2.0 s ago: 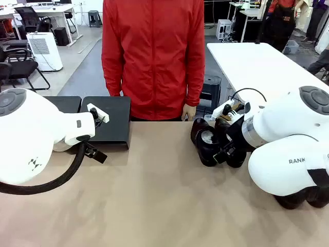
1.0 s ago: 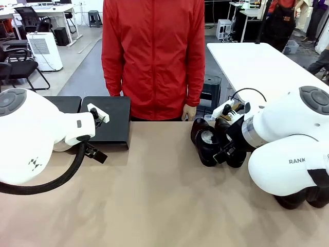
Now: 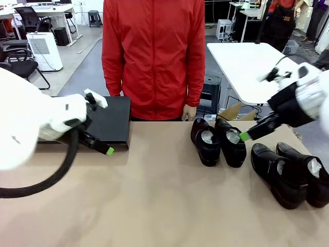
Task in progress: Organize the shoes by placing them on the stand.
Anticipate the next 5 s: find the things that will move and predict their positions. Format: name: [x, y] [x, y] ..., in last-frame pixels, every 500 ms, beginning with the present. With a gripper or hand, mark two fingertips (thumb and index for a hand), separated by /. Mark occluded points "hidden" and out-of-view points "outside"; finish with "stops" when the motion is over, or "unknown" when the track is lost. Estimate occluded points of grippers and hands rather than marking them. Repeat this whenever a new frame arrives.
black leather shoe: [206, 142] [206, 142] [206, 142] [203, 140] [190, 113] [178, 79] [176, 70] [175, 64] [174, 61] [176, 59] [178, 56]
small brown shoe brush: hidden hidden hidden hidden hidden hidden hidden [151, 62] [167, 48] [167, 51] [165, 51]
hand on the left: [120, 104]/[118, 111] [120, 104]/[118, 111] outside outside outside outside outside [153, 55]/[154, 56] [173, 42]/[174, 38] [172, 44]/[174, 41] [169, 43]/[171, 40]
hand on the right: [183, 120]/[189, 122] [186, 119]/[192, 121] [195, 126]/[217, 131] [191, 132]/[216, 135] [182, 102]/[201, 104] [172, 68]/[187, 75] [172, 61]/[182, 79] [175, 56]/[175, 77] [178, 53]/[174, 73] [179, 52]/[175, 71] [181, 51]/[175, 69]
robot's left gripper: [110, 154]/[93, 142] [58, 131]/[45, 124] [19, 129]/[12, 122] stops
robot's right gripper: [256, 126]/[239, 137] [295, 122]/[282, 128] [315, 124]/[303, 127] [315, 124]/[303, 128] [315, 124]/[303, 128] [312, 129]/[295, 132] [318, 142]/[291, 146] [321, 148]/[293, 155] [319, 151]/[291, 158] [310, 163]/[292, 167] [306, 173]/[292, 175]

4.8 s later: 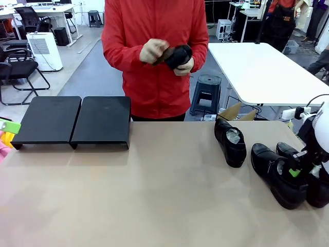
black leather shoe with strap: [279, 176] [279, 176] [279, 176] [279, 176] [279, 176] [278, 175] [283, 148] [287, 132] [264, 136] [213, 153] [177, 177]
black leather shoe: [178, 57] [178, 54] [179, 65] [179, 74] [176, 77] [175, 79] [177, 66] [182, 58] [184, 58] [187, 58] [190, 61]
small brown shoe brush: [163, 55] [169, 45] [164, 57] [161, 66] [165, 69] [168, 71] [166, 61] [168, 52] [172, 50] [171, 50] [169, 53]
hand on the left: [167, 45]/[169, 44] [174, 39]/[174, 34] [168, 51]/[171, 51] [165, 60]/[171, 64] [169, 61]/[174, 66] [171, 62]/[176, 67] [165, 54]/[168, 58] [168, 46]/[169, 45] [175, 45]/[176, 41] [176, 44]/[178, 40] [177, 45]/[181, 42]
hand on the right: [180, 51]/[176, 69] [181, 50]/[174, 69] [183, 57]/[181, 70] [184, 63]/[185, 72] [182, 64]/[185, 75] [182, 65]/[187, 78] [179, 51]/[184, 75] [180, 44]/[175, 67] [182, 45]/[167, 63] [185, 47]/[171, 65] [190, 48]/[181, 73]
robot's right gripper: [307, 169]/[293, 172] [306, 176]/[291, 178] [302, 176]/[287, 178] [301, 177]/[287, 178] [298, 179]/[287, 180] [294, 180]/[292, 180] [295, 157]/[294, 157] [304, 141]/[302, 141] [295, 142]/[293, 142] [231, 155]/[230, 155] [191, 188]/[189, 188]

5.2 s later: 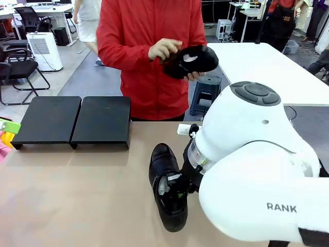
black leather shoe with strap: [168, 187] [163, 187] [163, 193] stops
black leather shoe: [191, 62] [193, 63] [189, 64] [190, 64] [197, 64] [196, 61] [196, 61] [196, 60] [192, 63] [187, 67] [182, 70]
small brown shoe brush: [169, 55] [173, 59] [179, 53] [180, 53] [175, 59] [179, 53] [183, 52] [178, 55] [179, 56] [181, 56] [184, 57]
hand on the left: [178, 47]/[182, 43] [180, 52]/[185, 50] [186, 46]/[190, 42] [186, 47]/[189, 43] [181, 53]/[185, 50] [184, 47]/[186, 43] [185, 48]/[186, 45] [179, 49]/[180, 51] [182, 50]/[184, 51] [187, 50]/[189, 48] [193, 50]/[195, 46]
hand on the right: [192, 48]/[186, 78] [192, 51]/[195, 78] [192, 50]/[191, 78] [192, 50]/[192, 78] [194, 52]/[196, 77] [192, 48]/[183, 73] [192, 48]/[181, 68] [191, 48]/[184, 68] [191, 50]/[185, 72] [192, 52]/[186, 76] [192, 55]/[187, 81]
robot's left gripper: [18, 130]/[11, 123] [18, 130]/[11, 123] [18, 130]/[11, 123] [18, 130]/[11, 123] [18, 130]/[11, 123] [18, 130]/[11, 123] [18, 130]/[11, 123] [20, 131]/[12, 124] [74, 133]/[60, 138] [75, 136]/[60, 142] [138, 160]/[112, 156]
robot's right gripper: [184, 195]/[183, 195] [176, 194]/[175, 194] [176, 201]/[174, 200] [181, 195]/[167, 193] [189, 191]/[161, 188] [190, 193]/[161, 189] [189, 193]/[161, 189] [224, 167]/[194, 160] [256, 155]/[227, 141] [256, 155]/[227, 141] [292, 156]/[263, 139]

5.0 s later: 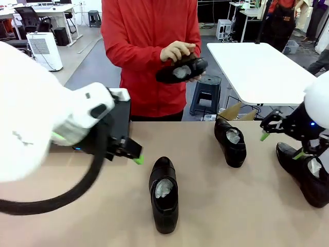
black leather shoe with strap: [164, 195] [164, 195] [164, 195] [164, 195] [164, 195] [164, 195] [164, 195] [164, 195] [165, 195] [159, 189] [131, 156]
black leather shoe: [182, 70] [185, 75] [189, 80] [192, 85] [202, 128] [203, 143] stops
black leather shoe: [230, 143] [230, 143] [230, 143] [230, 143] [230, 143] [230, 143] [230, 143] [230, 143] [230, 143] [230, 143] [226, 136]
small brown shoe brush: [184, 57] [168, 63] [151, 70] [135, 76] [143, 77] [146, 77] [145, 78] [142, 80] [141, 83] [143, 81] hidden
hand on the left: [193, 50]/[195, 46] [174, 57]/[176, 55] [155, 64]/[156, 63] [136, 72]/[137, 72] [142, 70]/[145, 71] [145, 70]/[148, 71] [144, 70]/[147, 72] [141, 73]/[144, 75] [139, 75]/[142, 77] [142, 74]/[144, 75] outside
hand on the right: [192, 55]/[187, 81] [190, 60]/[191, 78] [187, 66]/[194, 76] [185, 71]/[198, 74] [196, 111]/[213, 120] [200, 124]/[215, 135] [203, 125]/[216, 133] outside outside [216, 113]/[228, 113] [212, 125]/[233, 125]
robot's left gripper: [138, 160]/[112, 156] [163, 171]/[134, 166] [176, 168]/[146, 164] [190, 189]/[159, 183] [198, 189]/[168, 185] [198, 189]/[168, 187] [196, 191]/[167, 189] [189, 194]/[171, 192] [180, 194]/[176, 194] [178, 196]/[177, 195] [147, 160]/[145, 160]
robot's right gripper: [292, 156]/[263, 139] [303, 157]/[274, 138] stops

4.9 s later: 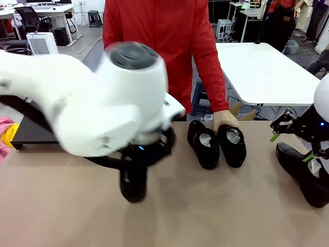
black leather shoe with strap: [134, 159] [116, 143] [98, 128] [81, 108] [81, 102] [85, 105] [87, 109] [88, 110] [90, 112] stops
black leather shoe: [230, 143] [207, 108] [183, 74] [169, 64] [162, 60] [170, 59] [179, 59] [181, 58] [181, 56] [184, 59] [185, 64]
small brown shoe brush: hidden hidden [156, 53] [145, 54] [143, 51] [157, 49] [172, 47] [169, 50] [168, 50] [169, 49] [173, 51]
hand on the left: outside outside [156, 45]/[157, 51] [144, 47]/[145, 53] [141, 43]/[142, 53] [160, 41]/[161, 43] [178, 41]/[181, 38] [172, 41]/[174, 38] [170, 41]/[171, 40] [172, 42]/[174, 41] [178, 44]/[183, 44]
hand on the right: [215, 131]/[239, 129] [199, 99]/[211, 107] [183, 66]/[182, 85] [171, 56]/[169, 79] [166, 54]/[163, 76] [175, 54]/[173, 74] [182, 54]/[180, 74] [183, 53]/[178, 73] [183, 52]/[180, 73] [192, 53]/[194, 67] [197, 54]/[202, 61]
robot's left gripper: [158, 172]/[156, 172] [107, 121]/[105, 121] [108, 123]/[106, 123] [94, 111]/[92, 111] [90, 99]/[89, 99] [97, 105]/[95, 104] [97, 107]/[96, 107] [98, 109]/[97, 109] [99, 111]/[98, 110] [104, 110]/[93, 108] [109, 108]/[87, 104]

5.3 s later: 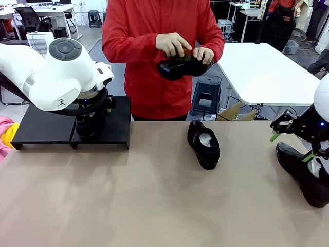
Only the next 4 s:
black leather shoe: [185, 67] [186, 68] [187, 67] [187, 66] [188, 61] [192, 45] [197, 49] [195, 53] [199, 50]
small brown shoe brush: [179, 55] [181, 52] [178, 54] [174, 56] [172, 54] [177, 41] [184, 42] [177, 44] [177, 41]
hand on the left: [186, 47]/[192, 49] [187, 45]/[193, 47] [182, 47]/[187, 49] [176, 49]/[181, 51] [173, 48]/[177, 49] [178, 35]/[180, 32] [185, 34]/[186, 30] [183, 35]/[185, 32] [182, 34]/[184, 30]
hand on the right: [195, 54]/[199, 60] [198, 54]/[203, 60] [198, 54]/[203, 61] [199, 54]/[204, 62] [200, 55]/[202, 63] [201, 56]/[186, 62] [204, 39]/[186, 56] [205, 41]/[188, 63] [202, 40]/[183, 57]
robot's left gripper: [109, 110]/[87, 106] [109, 110]/[87, 106] [115, 97]/[92, 91] [130, 104]/[105, 94] [148, 159]/[124, 149] [137, 150]/[112, 145] [144, 159]/[119, 152] stops
robot's right gripper: [303, 158]/[274, 139] [303, 158]/[274, 139] [303, 158]/[274, 139] [303, 158]/[274, 139] [303, 158]/[273, 139] [303, 160]/[273, 143] [310, 170]/[279, 169] [310, 169]/[280, 168] [299, 168]/[272, 170]

